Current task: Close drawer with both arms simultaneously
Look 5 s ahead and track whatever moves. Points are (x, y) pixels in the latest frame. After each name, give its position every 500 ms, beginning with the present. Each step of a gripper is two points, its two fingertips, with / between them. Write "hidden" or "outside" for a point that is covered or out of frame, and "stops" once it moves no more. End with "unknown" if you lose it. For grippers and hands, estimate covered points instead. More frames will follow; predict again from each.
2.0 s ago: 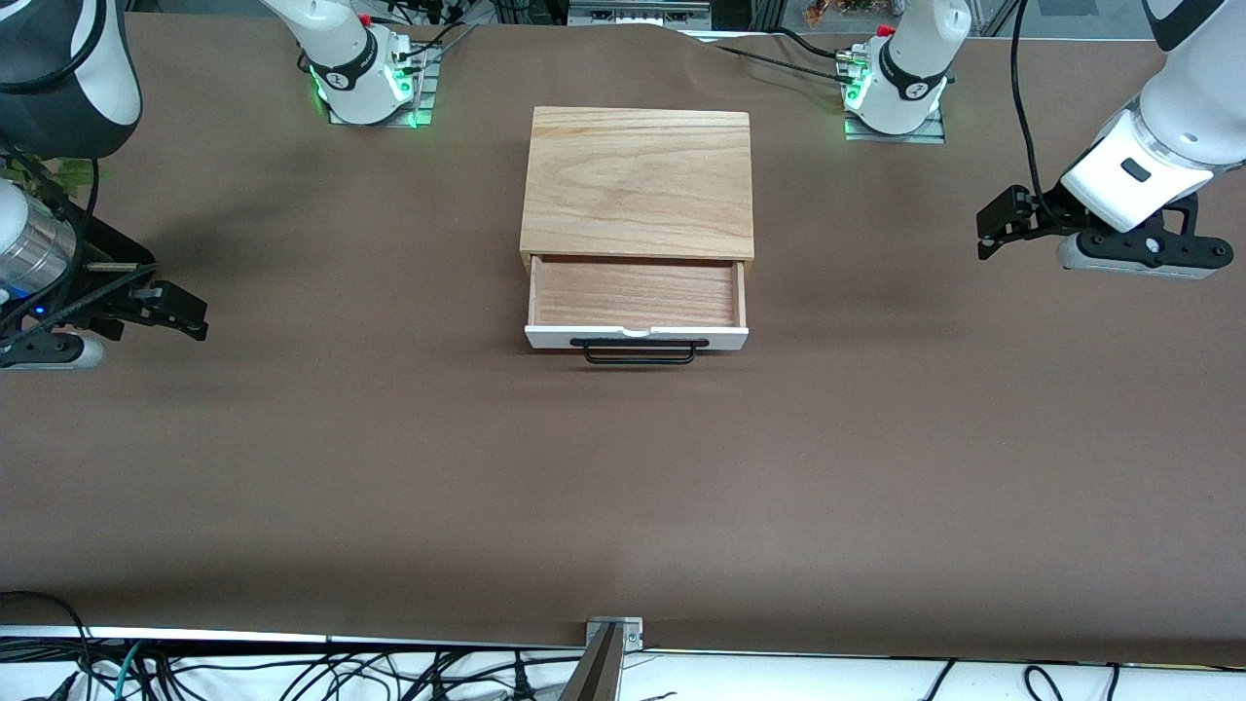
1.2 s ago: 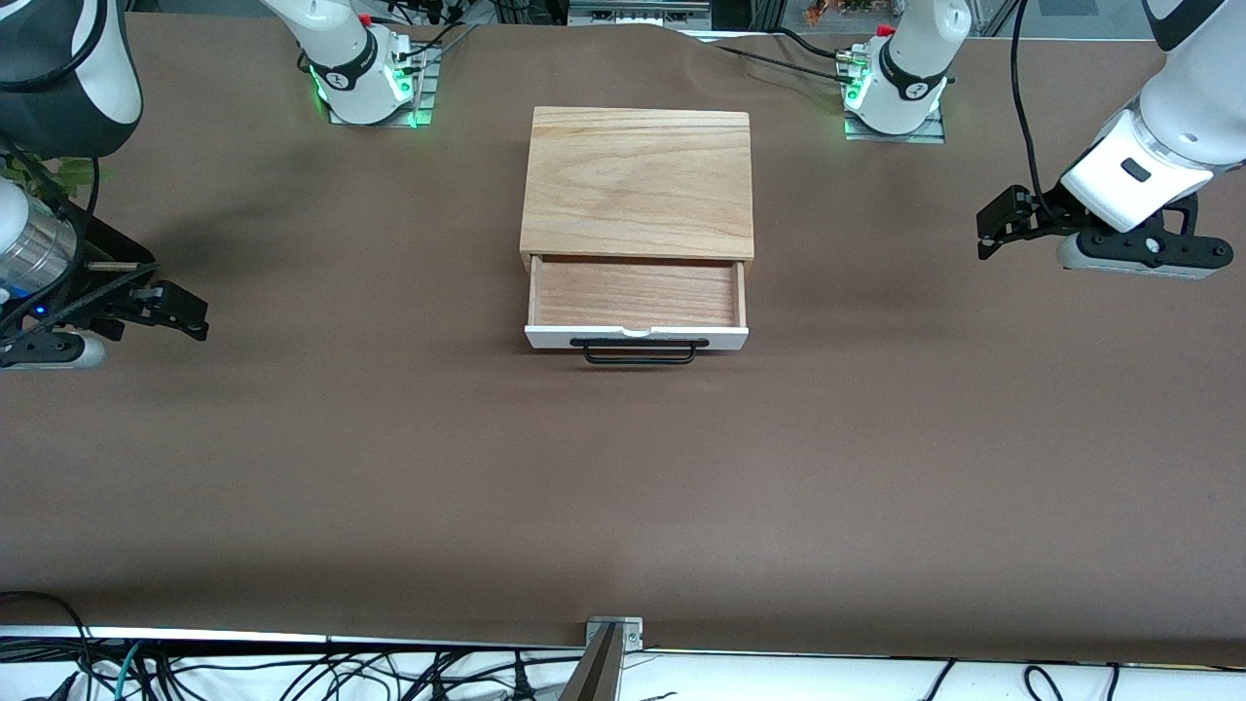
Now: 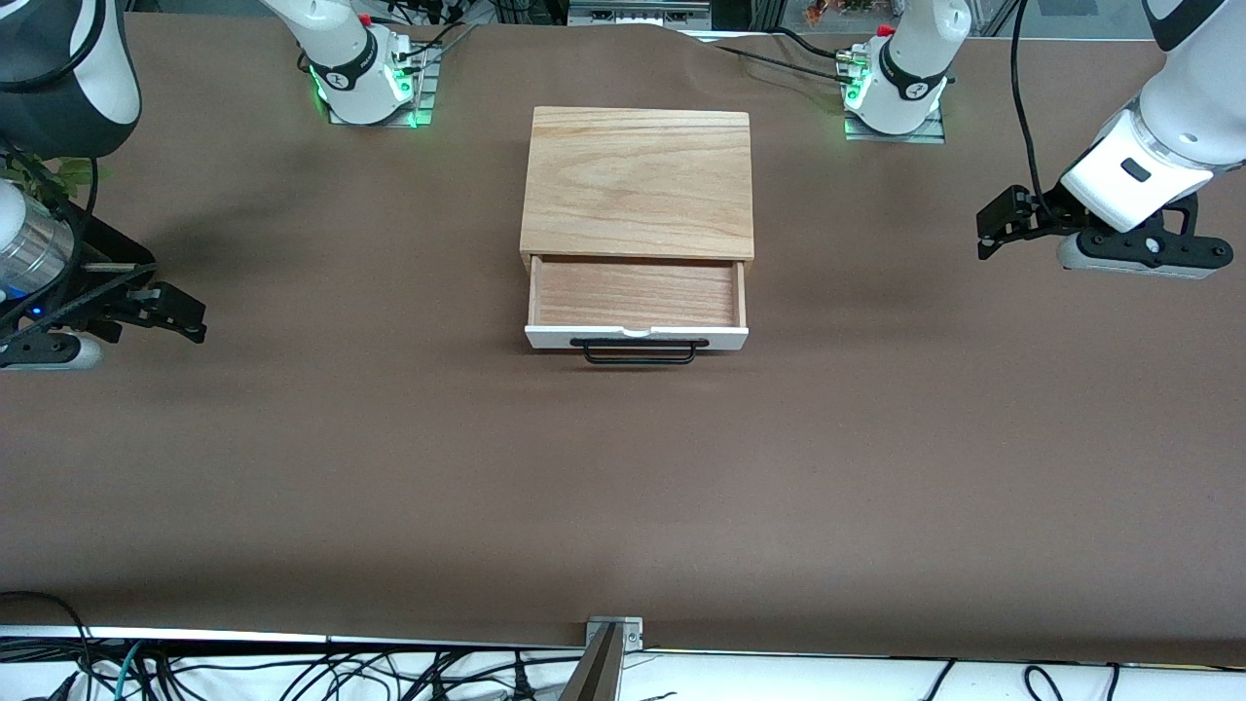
robot's left gripper: (982, 253)/(1059, 261) (982, 253)/(1059, 261) (982, 253)/(1059, 261) (982, 253)/(1059, 261) (982, 253)/(1059, 261) (982, 253)/(1059, 261) (982, 253)/(1059, 261) (971, 256)/(1046, 264) (867, 283)/(931, 298) (777, 313)/(834, 332) (723, 330)/(776, 348)
robot's right gripper: (122, 336)/(199, 336) (121, 337)/(199, 337) (121, 337)/(199, 338) (177, 355)/(250, 351) (277, 395)/(346, 384) (347, 420)/(412, 404) (356, 422)/(420, 406) (419, 427)/(477, 411) (496, 412)/(551, 396) (526, 395)/(578, 381) (535, 373)/(584, 360)

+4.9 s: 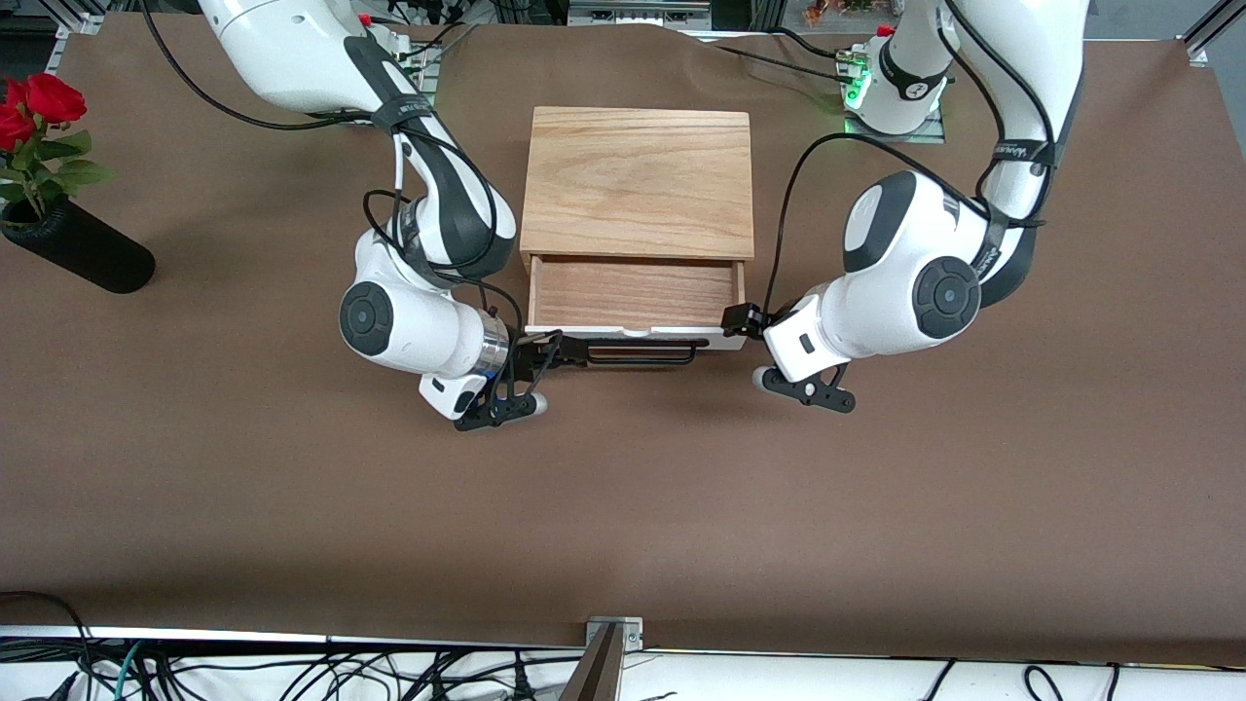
white-fronted wooden drawer: (637, 302) (637, 302) (637, 302) (637, 296) (637, 282) (637, 267) (637, 255) stops
robot's left gripper: (728, 329)/(781, 347) (688, 350)/(738, 365) (681, 354)/(730, 368) (679, 335)/(728, 349) (682, 314)/(730, 329) (685, 294)/(733, 309) (691, 274)/(738, 290) (692, 270)/(739, 285) (698, 273)/(746, 289) (766, 303)/(822, 323) (869, 334)/(936, 350)
robot's right gripper: (533, 375)/(583, 362) (542, 367)/(590, 354) (550, 355)/(598, 342) (551, 349)/(599, 335) (562, 327)/(609, 313) (558, 307)/(605, 291) (554, 291)/(601, 276) (556, 284)/(602, 269) (559, 302)/(607, 283) (505, 363)/(560, 344) (349, 414)/(409, 404)

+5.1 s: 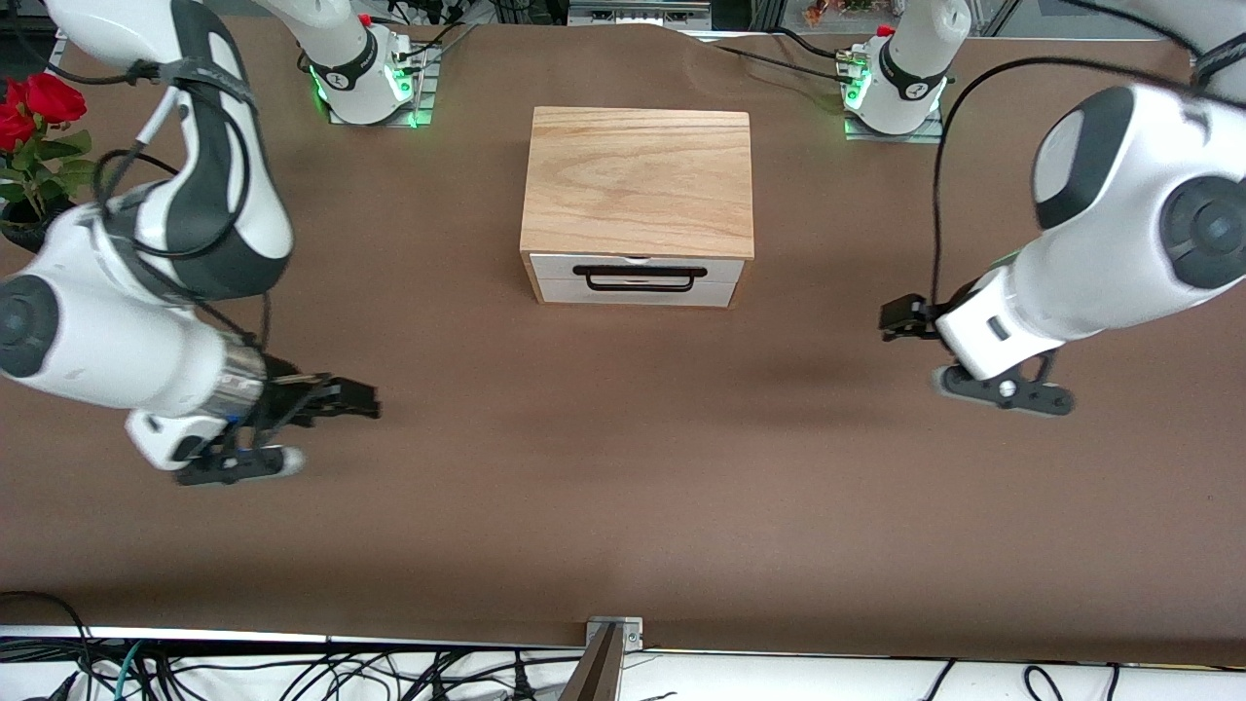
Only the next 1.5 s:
robot's left gripper: (887, 333)/(957, 348) (988, 295)/(1072, 304) (997, 265)/(1078, 272) (1011, 263)/(1092, 270)
robot's right gripper: (315, 419)/(376, 411) (158, 405)/(232, 404) (88, 336)/(164, 340) (95, 328)/(171, 331)

